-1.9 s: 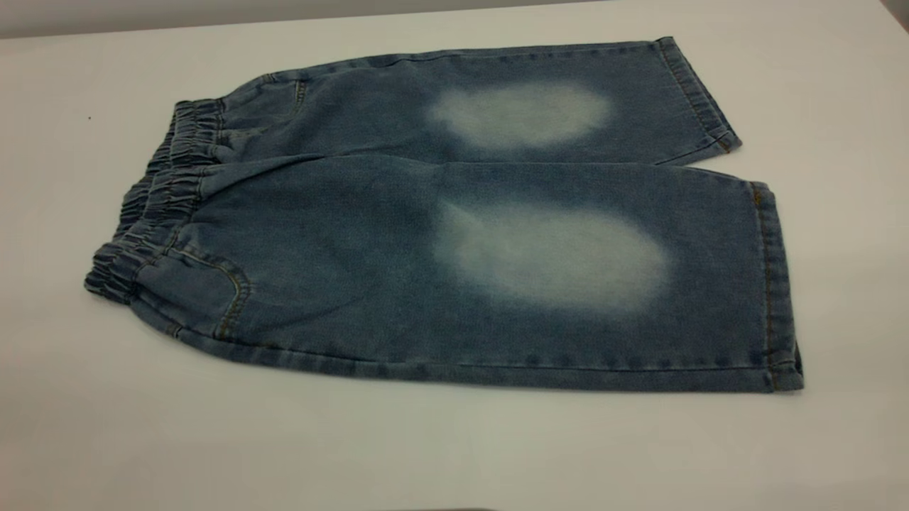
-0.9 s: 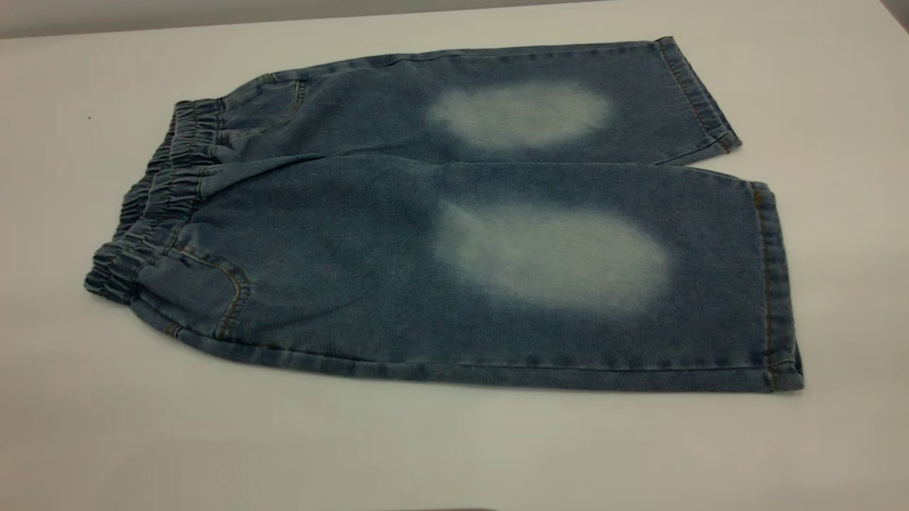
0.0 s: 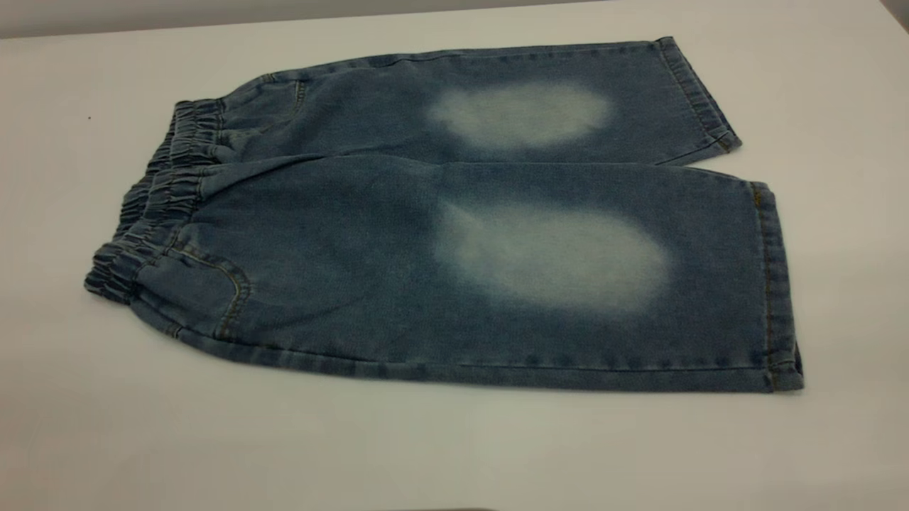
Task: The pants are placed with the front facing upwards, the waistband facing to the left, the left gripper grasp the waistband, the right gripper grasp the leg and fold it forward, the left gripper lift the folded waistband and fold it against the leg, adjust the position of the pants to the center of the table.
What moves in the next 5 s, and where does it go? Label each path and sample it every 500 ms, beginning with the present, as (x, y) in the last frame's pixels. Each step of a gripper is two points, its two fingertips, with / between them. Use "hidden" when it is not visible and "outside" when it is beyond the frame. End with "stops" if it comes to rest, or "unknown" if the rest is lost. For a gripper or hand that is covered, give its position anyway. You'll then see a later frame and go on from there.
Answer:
left gripper: outside outside outside outside outside outside (41, 292)/(117, 271) (74, 297)/(127, 280) (102, 268)/(115, 264) (81, 221)/(94, 216) (72, 197)/(85, 192)

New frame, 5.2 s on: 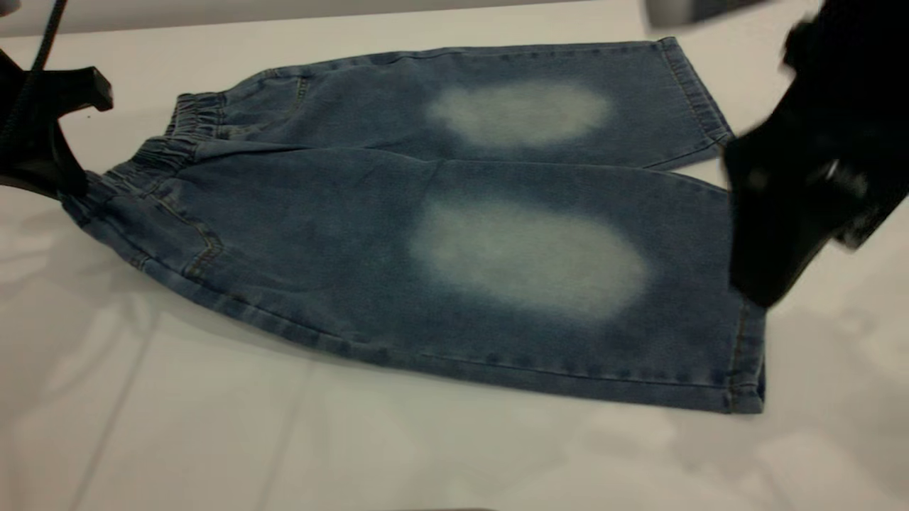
blue denim pants: (452, 212) (452, 212) (452, 212) (452, 212) (453, 210) (452, 209) (431, 171) (426, 134) (425, 105) (428, 97) (431, 89)
left gripper: (72, 197)/(85, 192) (72, 197)/(85, 192) (72, 197)/(85, 192) (72, 197)/(85, 192) (72, 197)/(85, 192) (72, 197)/(85, 192) (81, 116)/(93, 109) (96, 32)/(106, 25) (111, 6)/(122, 0) outside outside
right gripper: (760, 305)/(851, 246) (696, 377)/(783, 318) (701, 425)/(781, 367) (723, 429)/(780, 385) (747, 416)/(763, 402) (740, 397)/(753, 388) (652, 191)/(664, 184) (633, 96)/(644, 90) (663, 38)/(675, 32) (681, 30)/(693, 25) (699, 22)/(711, 18)

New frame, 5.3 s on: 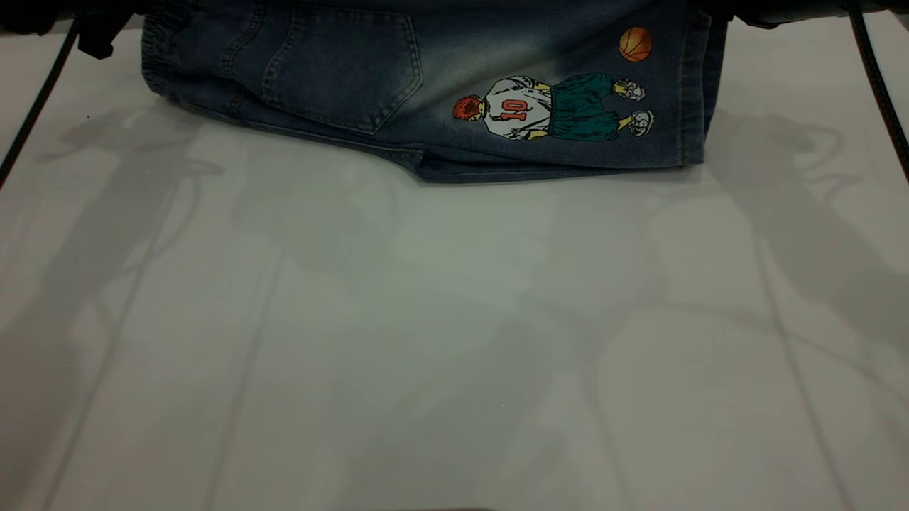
left gripper: outside outside outside outside outside outside outside (18, 11)/(92, 11) outside outside (98, 24)/(156, 16)

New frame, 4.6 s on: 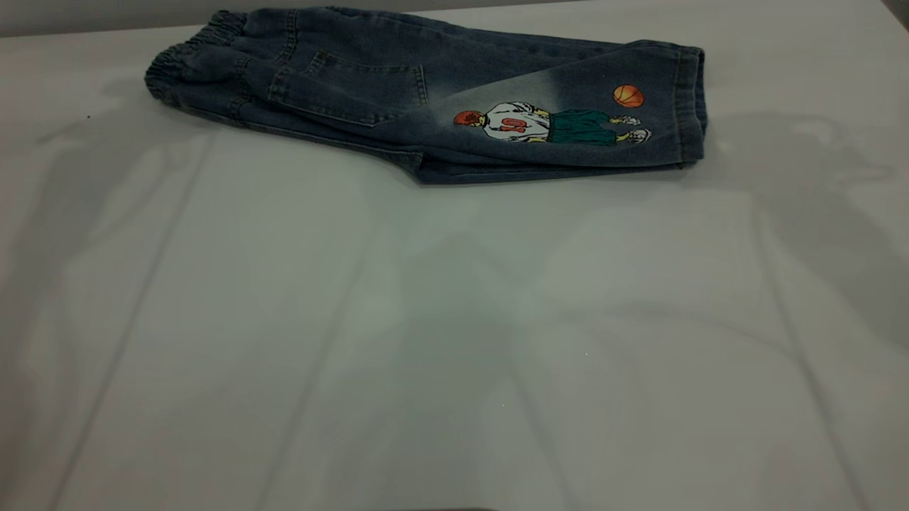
blue denim pants: (432, 97) (432, 97) (434, 96) (441, 94) (448, 93) (453, 89) (484, 85) (495, 88) (505, 88) (524, 89) (533, 91)
left gripper: outside (107, 32)/(164, 23) (149, 57)/(198, 48) (178, 38)/(210, 33) (207, 20)/(223, 18) outside outside outside outside outside outside
right gripper: outside outside outside outside (577, 21)/(645, 4) (547, 74)/(605, 51) (499, 157)/(552, 134) (493, 117)/(551, 90) (615, 92)/(676, 66) (649, 115)/(713, 97) (689, 57)/(751, 47)

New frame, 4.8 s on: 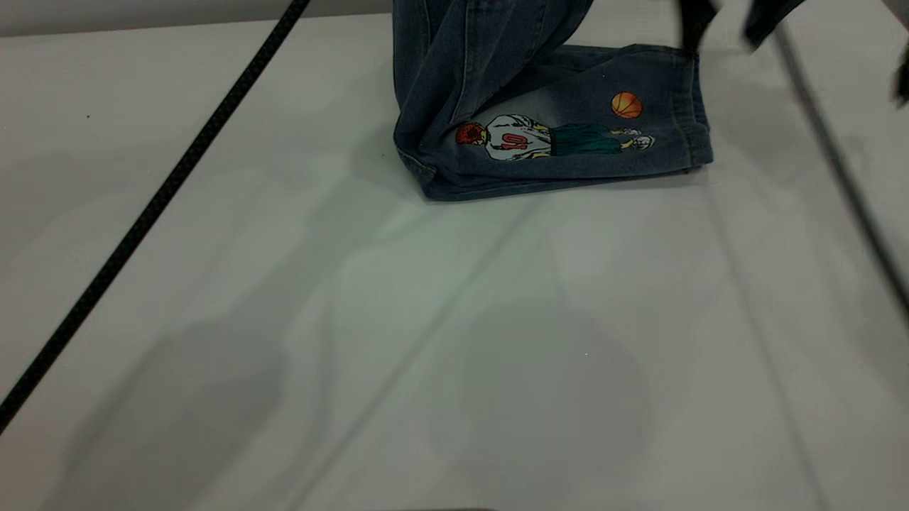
blue denim pants: (530, 89) (540, 96) (550, 102) (552, 107) (550, 111) (547, 116) (543, 122) stops
left gripper: outside outside (673, 9)/(687, 6) outside outside (528, 132)/(543, 121) (509, 131)/(543, 130) outside outside outside (521, 132)/(535, 126)

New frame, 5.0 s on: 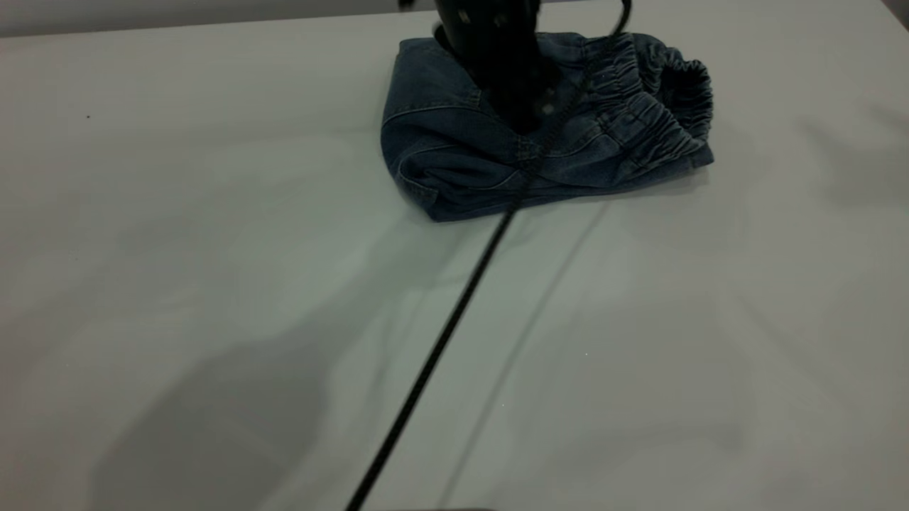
blue denim pants: (540, 124) (540, 126) (504, 144) (469, 162) (456, 169) stops
left gripper: (521, 132)/(535, 126) (537, 156)/(550, 149) outside outside outside outside outside outside outside outside outside

